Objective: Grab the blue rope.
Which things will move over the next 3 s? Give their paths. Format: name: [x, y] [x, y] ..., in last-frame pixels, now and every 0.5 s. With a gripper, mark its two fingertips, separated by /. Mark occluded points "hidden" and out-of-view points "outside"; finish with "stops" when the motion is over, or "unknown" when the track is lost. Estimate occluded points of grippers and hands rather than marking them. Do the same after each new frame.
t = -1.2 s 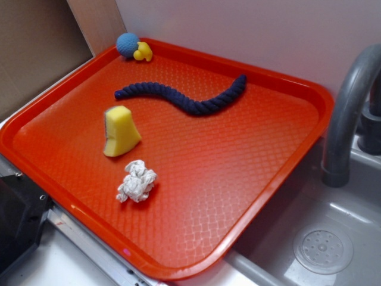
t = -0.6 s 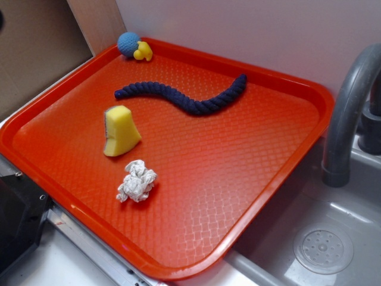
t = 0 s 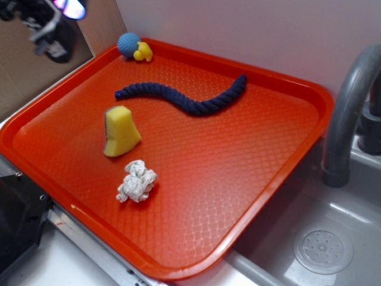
robot's right gripper: [89, 14]/[81, 45] [156, 27]/[143, 57] [181, 52]/[165, 83] [192, 73]/[173, 102] [193, 84]/[173, 108] [188, 90]/[175, 105] [188, 89]/[176, 103]

